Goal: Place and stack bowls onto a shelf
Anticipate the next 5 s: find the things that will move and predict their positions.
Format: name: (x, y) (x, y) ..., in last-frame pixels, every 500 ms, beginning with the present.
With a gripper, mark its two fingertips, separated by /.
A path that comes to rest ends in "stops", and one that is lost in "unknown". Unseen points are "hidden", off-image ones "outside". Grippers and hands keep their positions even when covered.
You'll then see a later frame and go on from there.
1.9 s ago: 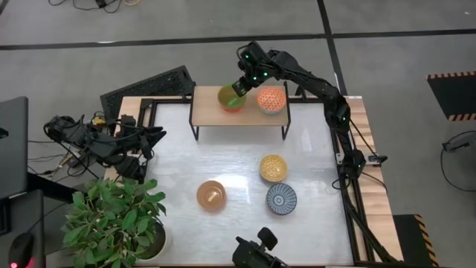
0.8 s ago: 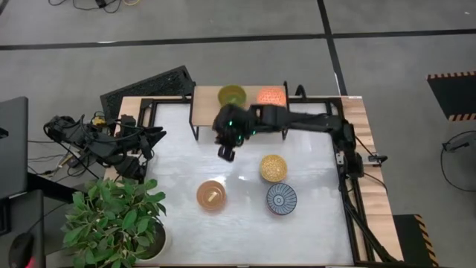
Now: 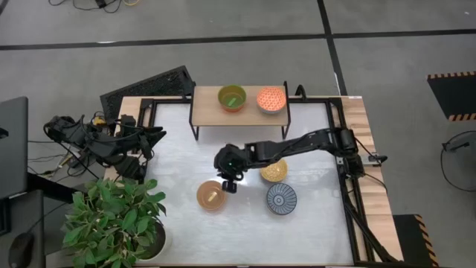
translucent yellow bowl: (211, 196) (210, 196) (211, 196) (212, 195) (214, 194) (215, 193) (216, 192) (223, 184) (224, 180) (222, 177) (219, 167)
purple bowl: (211, 197) (210, 197) (211, 197) (212, 196) (214, 195) (215, 194) (216, 193) (223, 185) (224, 181) (222, 178) (225, 166)
robot's right gripper: (217, 175)/(217, 171) (217, 186)/(217, 182) (215, 183)/(215, 179) (216, 185)/(216, 180) (217, 183)/(217, 182) (218, 182)/(218, 182) (215, 177)/(215, 176) (221, 170)/(221, 170) (222, 164)/(222, 164) stops

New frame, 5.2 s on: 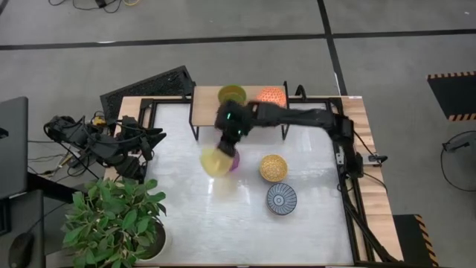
translucent yellow bowl: (216, 162) (225, 90) (230, 89) (232, 90) (233, 92) (234, 93) stops
robot's right gripper: (217, 148)/(217, 147) (233, 79)/(233, 79) (240, 78)/(240, 78) (240, 80)/(241, 80) (240, 81)/(241, 81) (237, 81)/(239, 79) (235, 79)/(235, 79) (237, 85)/(238, 85) (227, 124)/(227, 122) (223, 171)/(222, 163) (226, 167)/(226, 163)

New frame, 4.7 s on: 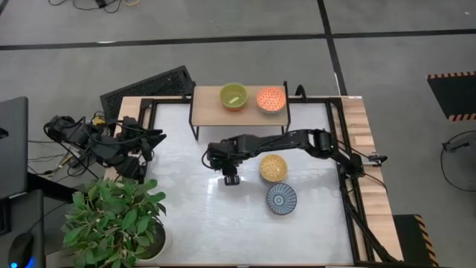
purple bowl: hidden hidden hidden (226, 106) (233, 86) (236, 89) (235, 91) stops
robot's right gripper: (224, 172)/(224, 165) (225, 166)/(225, 166) (224, 165)/(224, 164) (230, 107)/(230, 107) (230, 97)/(230, 97) (234, 100)/(234, 100) (233, 101)/(234, 97) (230, 91)/(232, 85) (275, 91)/(278, 86) (309, 102)/(313, 97) (305, 135)/(311, 132)

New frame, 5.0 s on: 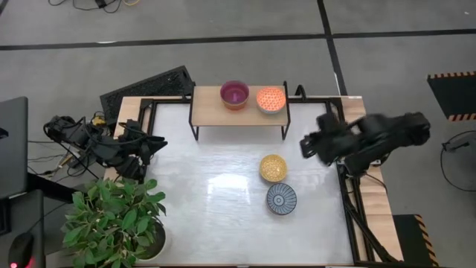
yellow patterned bowl: (273, 168) (273, 168) (273, 168) (274, 170) (271, 169) (262, 159) (264, 121) (273, 93) stops
robot's right gripper: (305, 135)/(311, 132) (290, 162)/(301, 159) (281, 165)/(292, 161) (282, 171)/(290, 169) (283, 167)/(284, 167) (269, 157)/(270, 156) (272, 118)/(273, 118) (282, 89)/(283, 89) stops

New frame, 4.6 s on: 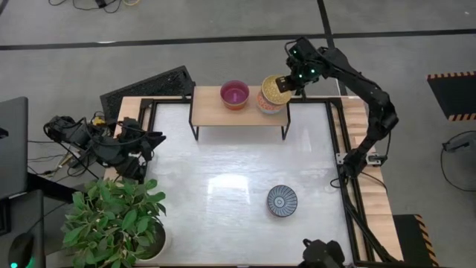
robot's right gripper: (284, 89)/(284, 89) (282, 90)/(283, 90) (282, 91)/(283, 90) (282, 91)/(283, 91) (282, 91)/(283, 91) (280, 91)/(282, 90) (278, 89)/(281, 89) (276, 90)/(282, 88) (276, 77)/(282, 75) (279, 113)/(284, 110) (278, 163)/(281, 156)

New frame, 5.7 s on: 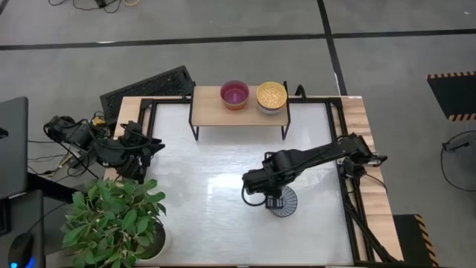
blue striped bowl: (282, 201) (282, 201) (281, 202) (281, 203) (283, 203) (284, 203) (277, 172) (270, 126) (273, 96) stops
robot's right gripper: (271, 188)/(271, 179) (281, 192)/(280, 184) (281, 192)/(280, 185) (279, 189)/(279, 188) (280, 188)/(280, 188) (281, 190)/(281, 190) (283, 167)/(283, 167) (278, 114)/(279, 114) (283, 89)/(283, 89) stops

